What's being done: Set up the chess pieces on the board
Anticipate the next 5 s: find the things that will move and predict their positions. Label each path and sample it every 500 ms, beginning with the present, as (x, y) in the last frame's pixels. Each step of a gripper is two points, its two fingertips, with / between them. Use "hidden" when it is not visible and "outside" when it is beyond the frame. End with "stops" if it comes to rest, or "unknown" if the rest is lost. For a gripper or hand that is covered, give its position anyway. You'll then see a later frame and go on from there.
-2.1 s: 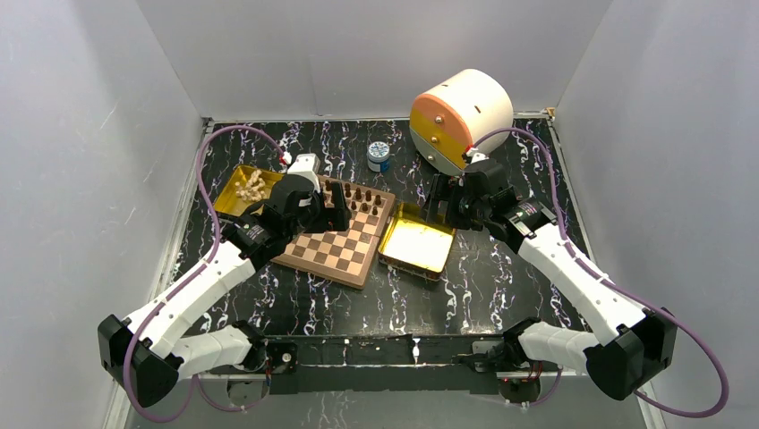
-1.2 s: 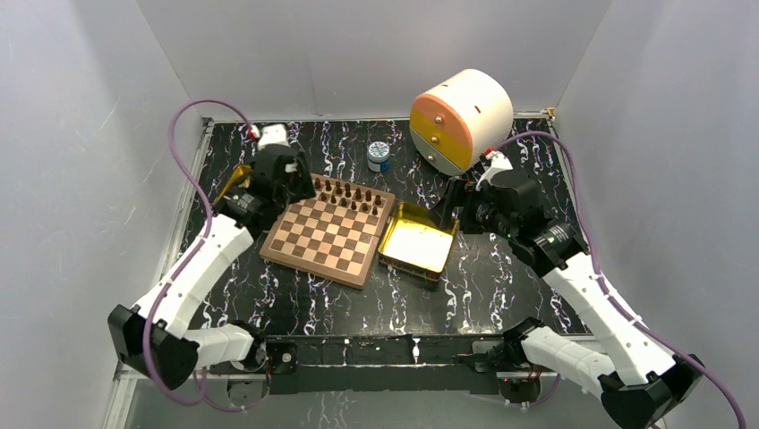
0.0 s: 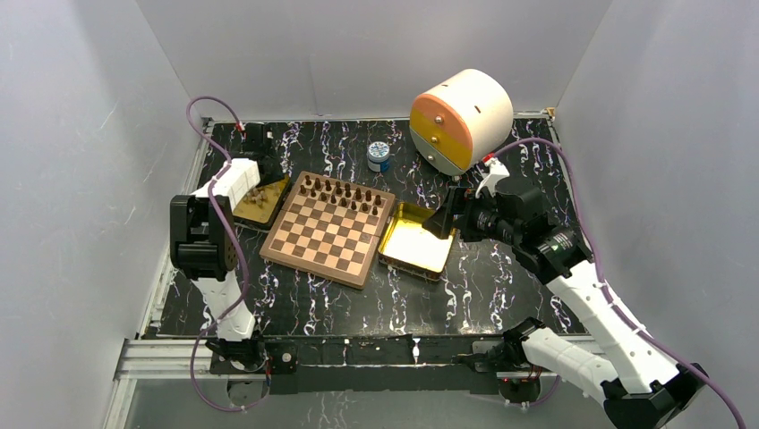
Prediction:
light wooden chess piece: hidden hidden (261, 184) (264, 180) (268, 178) hidden hidden hidden (343, 263) stops
robot's left gripper: (267, 181)/(276, 179) (270, 185)/(277, 183) (271, 180)/(274, 180) (268, 179)/(270, 179) (286, 178)/(289, 178) (331, 226)/(334, 226) (339, 248)/(342, 248) (340, 254)/(342, 255) (341, 257)/(344, 258) stops

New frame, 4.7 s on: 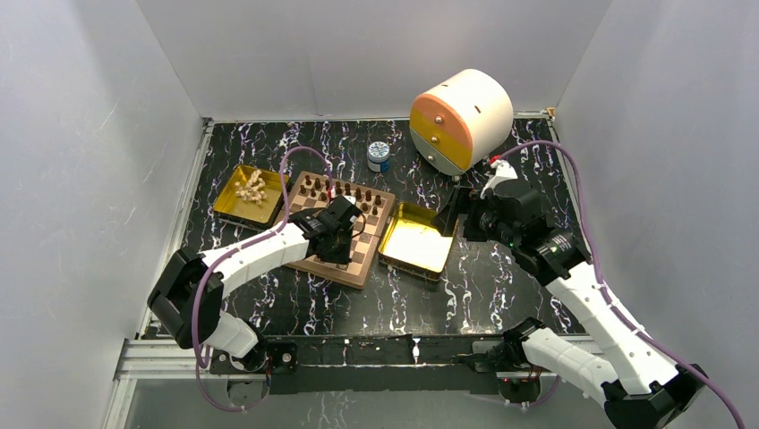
robot's left gripper: (339, 259)/(345, 260) (336, 258)/(348, 260) (328, 213)/(340, 213) (262, 193)/(269, 190) (259, 186)/(264, 185) (255, 192)/(261, 190) (258, 192)/(263, 190) (261, 192)/(264, 191) (259, 187)/(262, 186) (257, 181)/(260, 180) (286, 183)/(289, 183)

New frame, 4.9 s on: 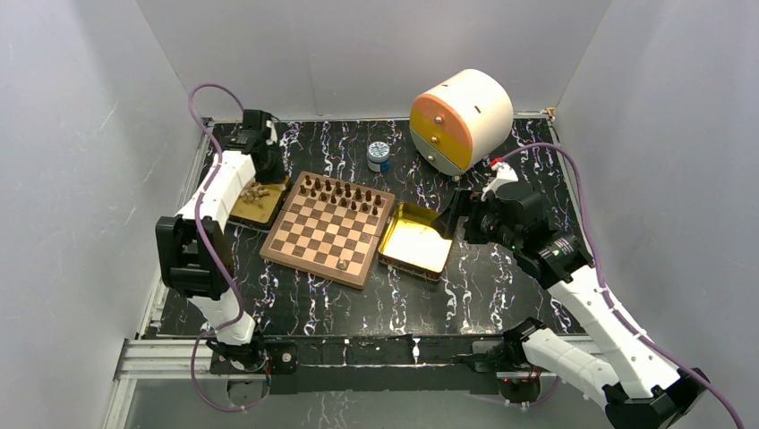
robot's left gripper: (279, 182)/(283, 181) (324, 213)/(328, 213) (352, 233)/(355, 233) (359, 246)/(362, 246) (358, 248)/(362, 249) (357, 251)/(361, 252) (354, 252)/(363, 254) (362, 229)/(371, 232) (297, 191)/(305, 191) (260, 183)/(267, 180) (249, 194)/(256, 192)

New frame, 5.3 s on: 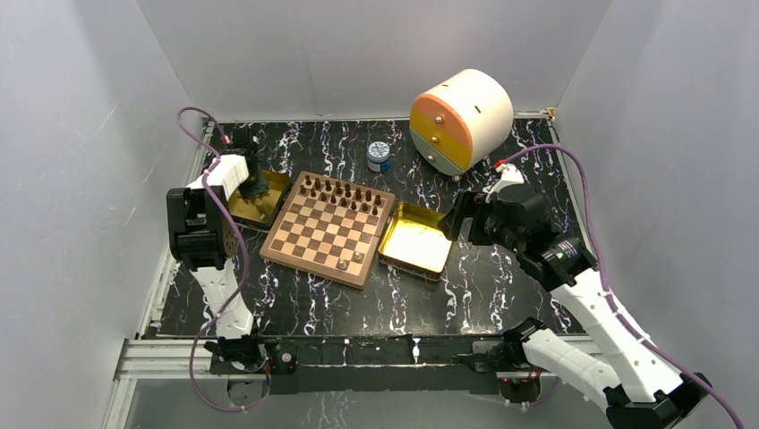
robot's left gripper: (253, 198)/(259, 196) (255, 199)/(259, 198) (255, 199)/(258, 198) (255, 185)/(258, 183) (289, 196)/(292, 196) (324, 217)/(327, 217) (342, 230)/(345, 231) (347, 241)/(350, 241) (347, 248)/(350, 248) stops

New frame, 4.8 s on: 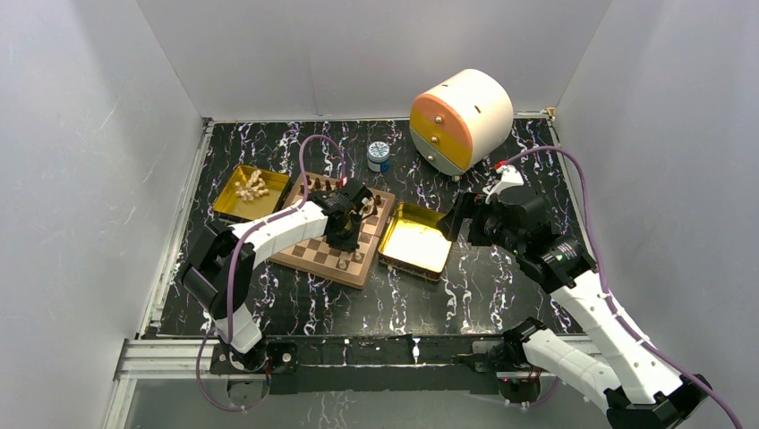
robot's left gripper: (346, 249)/(350, 250) (344, 249)/(351, 250) (349, 237)/(356, 238) (323, 212)/(330, 212) (259, 191)/(264, 189) (241, 193)/(246, 191) (237, 190)/(242, 187) (238, 194)/(243, 192) stops

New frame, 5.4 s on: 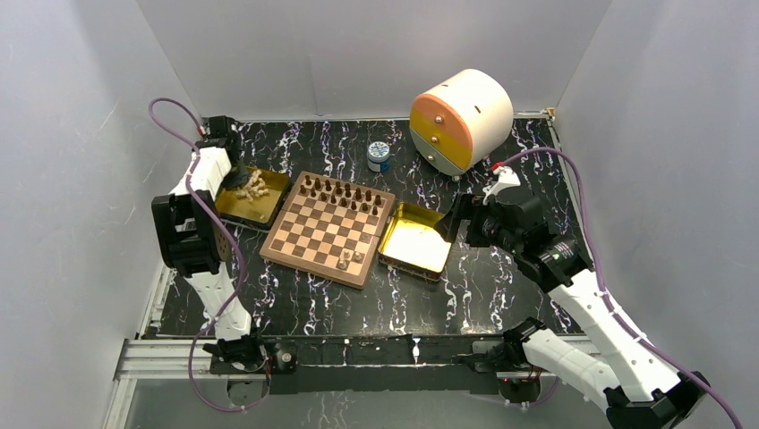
robot's left gripper: (236, 189)/(239, 187) (254, 183)/(257, 182) (297, 204)/(301, 204) (318, 231)/(322, 231) (330, 240)/(334, 240) (332, 246)/(336, 247) stops

